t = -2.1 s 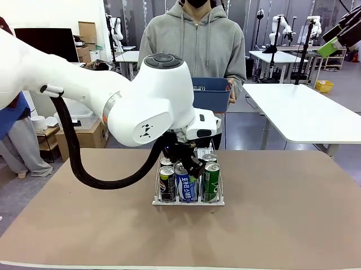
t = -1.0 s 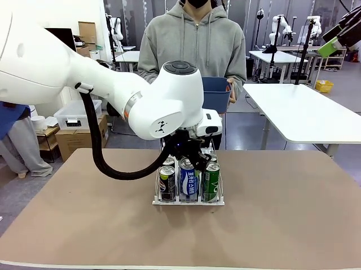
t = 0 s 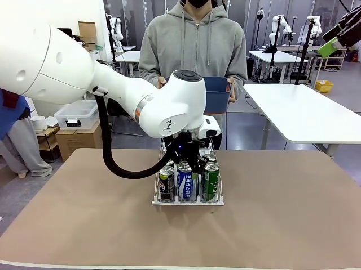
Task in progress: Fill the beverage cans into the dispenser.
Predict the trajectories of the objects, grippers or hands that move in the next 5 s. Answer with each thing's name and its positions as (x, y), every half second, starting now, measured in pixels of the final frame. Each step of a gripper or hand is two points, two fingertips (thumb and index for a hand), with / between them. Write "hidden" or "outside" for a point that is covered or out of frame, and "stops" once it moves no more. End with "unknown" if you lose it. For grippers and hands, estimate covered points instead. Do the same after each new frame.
black soda can: hidden hidden hidden hidden hidden hidden hidden hidden hidden (179, 65) (145, 72)
blue plastic bin: (197, 94) (197, 94) (197, 94) (197, 94) (196, 93) (195, 92) (195, 92) (194, 91) (194, 92) (195, 92) (189, 88)
hand on the left: (166, 82)/(164, 97) (166, 82)/(164, 97) outside outside outside outside (165, 79)/(161, 97) (175, 81)/(179, 87) (180, 73)/(187, 77) (175, 62)/(180, 70) (150, 71)/(141, 80)
hand on the right: (228, 80)/(230, 99) (228, 80)/(230, 99) (227, 80)/(230, 99) (226, 79)/(230, 98) (225, 80)/(229, 98) (225, 78)/(228, 97) (225, 78)/(228, 96) (224, 76)/(227, 95) (225, 77)/(229, 96) (225, 78)/(229, 96) (218, 74)/(223, 93)
robot's left gripper: (193, 177)/(180, 170) (197, 176)/(177, 165) (197, 168)/(175, 156) (197, 169)/(175, 158) (197, 168)/(175, 157) (169, 135)/(148, 125) (127, 103)/(115, 93) (109, 77)/(96, 69) stops

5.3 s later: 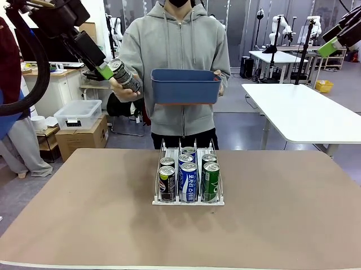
black soda can: (125, 76) (123, 75) (126, 82) (129, 83) (131, 85) (132, 86) (134, 86) (135, 86) (136, 88) (135, 90) (132, 89)
blue plastic bin: (186, 87) (184, 85) (187, 87) (191, 88) (195, 89) stops
hand on the left: (135, 76)/(117, 87) (135, 75)/(118, 86) (137, 79)/(120, 92) (141, 81)/(124, 94) (145, 83)/(126, 95) (145, 83)/(127, 96) (147, 84)/(129, 96) (148, 84)/(130, 96) (148, 87)/(130, 98) (147, 89)/(128, 99) (145, 87)/(127, 98)
hand on the right: (214, 73)/(219, 91) (214, 71)/(219, 89) (218, 73)/(223, 92) (221, 74)/(226, 93) (224, 74)/(229, 93) (225, 74)/(229, 93) stops
robot's left gripper: (109, 76)/(95, 69) (109, 76)/(95, 69) (109, 76)/(95, 69) (109, 76)/(95, 69) (109, 76)/(96, 69) (122, 80)/(108, 72) (126, 77)/(111, 69) (127, 81)/(112, 75) (132, 84)/(117, 77) (135, 88)/(121, 79) (137, 88)/(123, 79)

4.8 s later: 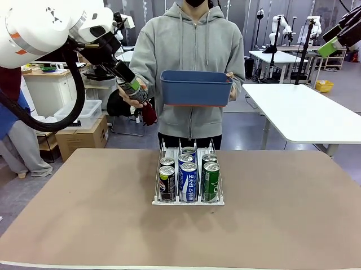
black soda can: (133, 89) (132, 88) (132, 88) (131, 88) (131, 88) (131, 88) (131, 88) (131, 89) (131, 89) (135, 98) (146, 124)
green soda can: hidden hidden hidden hidden hidden hidden hidden hidden (181, 84) (192, 87) (195, 87)
blue plastic bin: (196, 88) (197, 88) (197, 88) (197, 88) (197, 88) (197, 87) (197, 86) (188, 86) (184, 87) (197, 89) (201, 90)
hand on the left: (145, 87)/(127, 98) (145, 87)/(127, 97) (145, 86)/(126, 97) (144, 86)/(126, 97) (144, 86)/(126, 97) (144, 86)/(126, 97) (145, 79)/(124, 105) (152, 73)/(156, 96) (151, 74)/(152, 96) (165, 75)/(163, 95) (169, 74)/(167, 95)
hand on the right: (227, 75)/(231, 94) (228, 74)/(232, 94) (228, 74)/(232, 94) (227, 74)/(231, 94) (227, 74)/(231, 94) (227, 73)/(231, 93) (227, 72)/(230, 92) (219, 71)/(223, 91) (215, 72)/(219, 92) (228, 74)/(232, 93) (231, 75)/(235, 94)
robot's left gripper: (136, 87)/(122, 79) (137, 89)/(124, 81) (137, 89)/(128, 84) (134, 88)/(126, 83) (134, 86)/(124, 82) (134, 86)/(125, 82) (134, 86)/(125, 82) (134, 87)/(125, 83) (134, 87)/(125, 83) (138, 95)/(128, 91) (152, 123)/(139, 119)

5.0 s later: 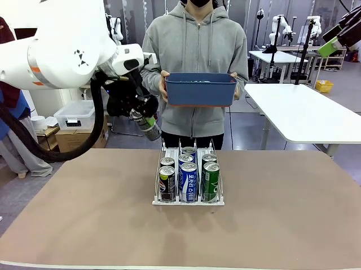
black soda can: (146, 124) (149, 136) (148, 136) (151, 151) (159, 173) (165, 186) (164, 186) (163, 181) (165, 179) (166, 178) (166, 181)
black soda can: (167, 184) (167, 184) (167, 184) (167, 184) (167, 184) (167, 184) (168, 183) (170, 181) (171, 179) (171, 176) (170, 174)
robot's left gripper: (152, 123)/(139, 119) (155, 135)/(142, 129) (154, 135)/(141, 130) (158, 146)/(143, 140) (166, 178)/(153, 167) (171, 188)/(159, 177) (170, 189)/(159, 177) (167, 182)/(156, 171) (168, 181)/(158, 171) (169, 179)/(159, 169) (171, 181)/(161, 173)

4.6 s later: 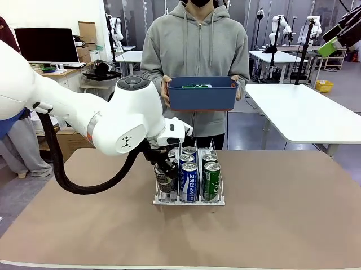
hand on the right: (232, 78)/(236, 96) (231, 78)/(235, 96) (231, 77)/(235, 96) (232, 78)/(236, 96) (232, 78)/(236, 96) (232, 77)/(236, 96) (231, 77)/(236, 96) (231, 76)/(236, 95) (231, 76)/(235, 95) (218, 77)/(222, 91) (202, 78)/(205, 87)
robot's left gripper: (170, 179)/(159, 170) (172, 183)/(161, 174) (175, 184)/(159, 172) (174, 176)/(156, 163) (174, 177)/(155, 164) (175, 176)/(156, 164) (173, 163)/(154, 152) (156, 139)/(138, 130) (139, 117)/(124, 111) (123, 92)/(111, 87) (115, 71)/(105, 66)

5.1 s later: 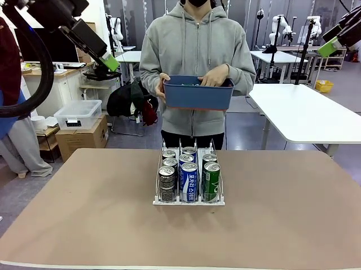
green soda can: (196, 90) (200, 82) (211, 50) (236, 55) (258, 68) (259, 69) (266, 81) (271, 82) stops
blue plastic bin: (198, 93) (199, 93) (198, 88) (187, 90) (175, 93) (175, 95) (178, 95) (184, 95) stops
hand on the left: (169, 79)/(165, 96) (170, 79)/(166, 97) (168, 76)/(165, 94) (157, 77)/(153, 95) (147, 79)/(141, 96) (146, 82)/(140, 99) (149, 81)/(143, 98) (155, 79)/(148, 97) (156, 79)/(150, 97) stops
hand on the right: (199, 78)/(202, 86) (202, 74)/(202, 85) (208, 49)/(210, 58) (228, 56)/(237, 66) (245, 67)/(263, 79) (246, 67)/(264, 80) (251, 79)/(270, 93) (256, 81)/(274, 95) (256, 81)/(274, 95) (257, 80)/(275, 94) (257, 79)/(275, 93)
robot's right gripper: (325, 42)/(320, 54) (325, 42)/(320, 54) (325, 42)/(320, 54) (325, 42)/(320, 54) (325, 42)/(320, 54) (325, 42)/(320, 54) (325, 42)/(320, 54) (325, 43)/(319, 55) (310, 61)/(304, 71) (296, 72)/(287, 78) (288, 71)/(278, 77)

